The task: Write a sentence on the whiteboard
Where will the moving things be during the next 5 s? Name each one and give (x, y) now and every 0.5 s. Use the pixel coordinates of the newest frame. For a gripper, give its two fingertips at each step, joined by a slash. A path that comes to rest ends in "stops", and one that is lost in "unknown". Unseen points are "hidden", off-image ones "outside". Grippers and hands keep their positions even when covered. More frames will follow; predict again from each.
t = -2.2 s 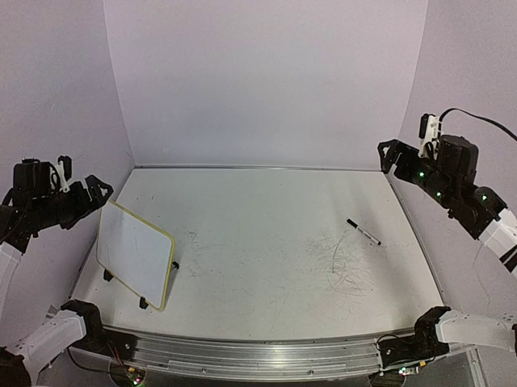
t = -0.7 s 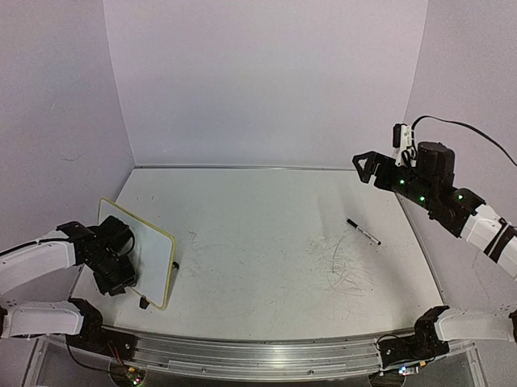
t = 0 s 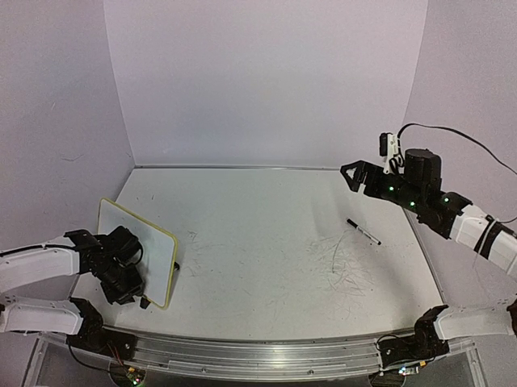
yellow-framed whiteboard: (137, 252) (139, 251) (139, 251) (140, 250) (149, 243) (162, 236) (162, 237) (172, 235) (201, 230) (239, 226) (256, 225)
left gripper: (132, 301)/(142, 293) (134, 302)/(145, 294) (135, 302)/(145, 293) (137, 301)/(146, 293) (154, 290)/(162, 284) (189, 262)/(190, 257) (185, 280)/(188, 272) (195, 289)/(200, 280) (231, 286)/(235, 275) (271, 285)/(277, 269) (273, 281)/(279, 263)
right gripper: (340, 171)/(342, 167) (266, 212)/(267, 208) (190, 253)/(191, 249) (155, 261)/(156, 257) (176, 248)/(178, 244) (192, 237)/(192, 233) (192, 237)/(194, 232) (204, 233)/(206, 229) (237, 227)/(239, 223) (277, 224)/(278, 220) (294, 224)/(294, 220)

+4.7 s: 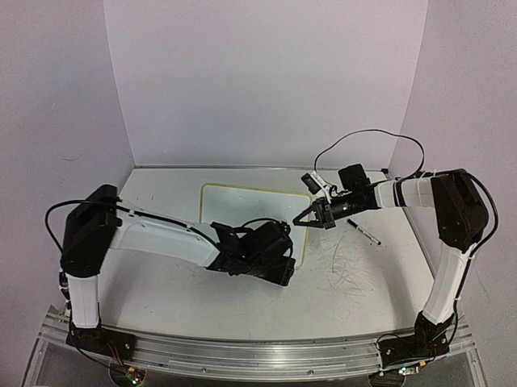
yellow-framed whiteboard: (254, 225) (258, 224) (262, 224) (266, 222) (261, 222) (255, 223) (253, 223) (253, 223) (253, 223) (264, 220) (270, 216)
left gripper: (287, 285)/(294, 266) (263, 278)/(270, 260) (240, 271)/(246, 254) (227, 267)/(232, 251) (231, 264)/(234, 254) (244, 212)/(244, 206) (275, 166)/(274, 161) (246, 194)/(245, 189) (232, 247)/(233, 243) (256, 266)/(258, 260) (278, 269)/(279, 264)
right gripper: (293, 223)/(294, 219) (294, 225)/(295, 221) (294, 226)/(295, 222) (294, 223)/(296, 219) (288, 223)/(289, 219) (285, 232)/(286, 227) (285, 227)/(287, 223) (301, 220)/(302, 216) (317, 216)/(319, 211) (327, 212)/(328, 208) (318, 232)/(319, 227)

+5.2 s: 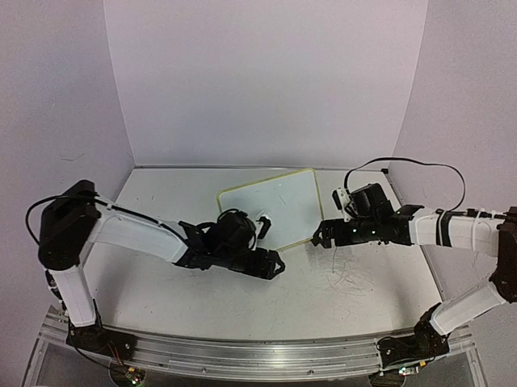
white marker pen: (364, 232) (364, 232) (364, 232) (364, 232) (364, 232) (365, 232) (351, 234) (305, 239) (277, 242) (276, 241) (280, 232)
black marker cap: hidden (352, 223) (352, 223) (352, 223) (352, 223) (354, 223) (340, 223) (291, 227) (261, 229) (260, 228) (263, 221)
left gripper: (284, 269)/(284, 264) (240, 241)/(240, 237) (233, 234)/(232, 230) (239, 231)/(239, 227) (240, 226)/(239, 221) (230, 216)/(229, 212) (232, 211)/(230, 206) (253, 210)/(252, 204) (266, 214)/(265, 208) (266, 229)/(265, 223) (269, 223)/(268, 217)
right gripper: (312, 243)/(313, 237) (312, 212)/(313, 207) (316, 203)/(317, 199) (318, 203)/(319, 199) (338, 211)/(340, 205) (356, 229)/(357, 221) (346, 234)/(346, 227) (300, 240)/(302, 234) (272, 243)/(275, 237) (270, 241)/(273, 234) (272, 235)/(278, 221)

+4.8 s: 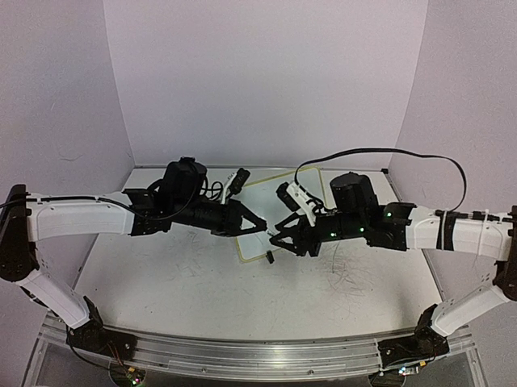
white marker pen: (278, 238) (285, 219) (293, 200) (298, 188) (298, 189) (297, 192) (295, 198) (294, 194) (296, 193) (333, 193) (347, 194)
black marker cap: (261, 227) (266, 209) (272, 191) (275, 179) (275, 180) (275, 182) (272, 189) (272, 187) (271, 185) (203, 157) hidden
left gripper: (267, 229)/(266, 223) (273, 211)/(271, 205) (279, 194)/(277, 188) (283, 182)/(280, 176) (283, 182)/(280, 176) (281, 184)/(279, 178) (279, 192)/(276, 185) (279, 189)/(276, 183) (278, 186)/(275, 180) (209, 159)/(206, 154) (199, 214)/(199, 209)
right gripper: (270, 241)/(275, 227) (278, 222)/(285, 211) (286, 203)/(294, 195) (290, 191)/(299, 185) (288, 194)/(295, 188) (286, 196)/(293, 189) (288, 194)/(296, 186) (287, 195)/(290, 189) (286, 193)/(289, 188) (329, 197)/(332, 192) (342, 197)/(345, 192)

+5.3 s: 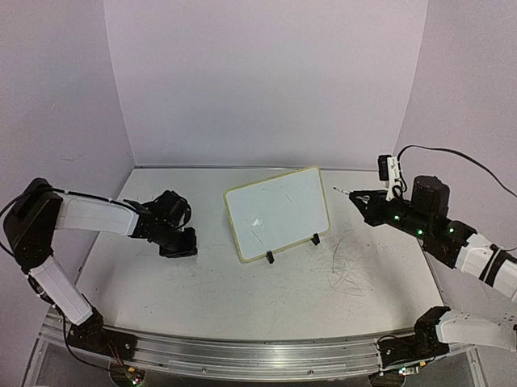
white marker pen: (355, 195) (360, 195) (365, 196) (371, 192) (372, 191) (362, 197) (324, 193) (294, 190) (296, 187) (293, 188) (269, 200)
left gripper: (195, 255)/(197, 249) (199, 257)/(201, 251) (202, 260)/(204, 254) (204, 241)/(206, 233) (200, 218)/(201, 211) (189, 192)/(187, 187) (203, 188)/(202, 184) (213, 185)/(212, 180) (219, 182)/(218, 177) (231, 194)/(231, 189) (233, 200)/(233, 195)
right gripper: (349, 197)/(351, 192) (354, 196)/(356, 192) (359, 196)/(362, 192) (364, 193)/(368, 189) (365, 192)/(369, 188) (355, 198)/(358, 193) (317, 195)/(320, 190) (285, 192)/(288, 186) (287, 188)/(291, 182) (285, 189)/(289, 183) (261, 202)/(265, 196)

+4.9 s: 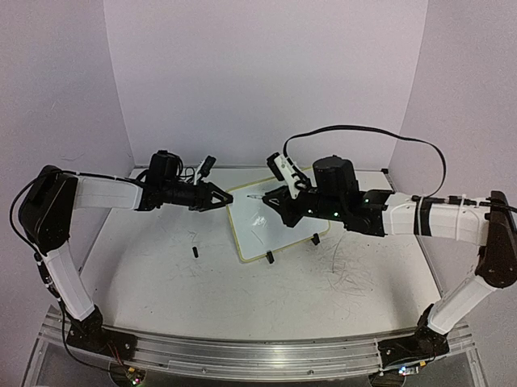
white marker pen: (269, 199) (269, 204) (266, 209) (258, 214) (253, 215) (250, 213) (250, 211) (250, 214) (250, 216) stops
right gripper: (262, 201)/(265, 194) (261, 205)/(264, 199) (258, 210)/(261, 203) (250, 215)/(252, 209) (245, 216)/(248, 210) (242, 214)/(245, 209) (242, 213)/(245, 207) (242, 215)/(245, 209) (242, 217)/(245, 211) stops

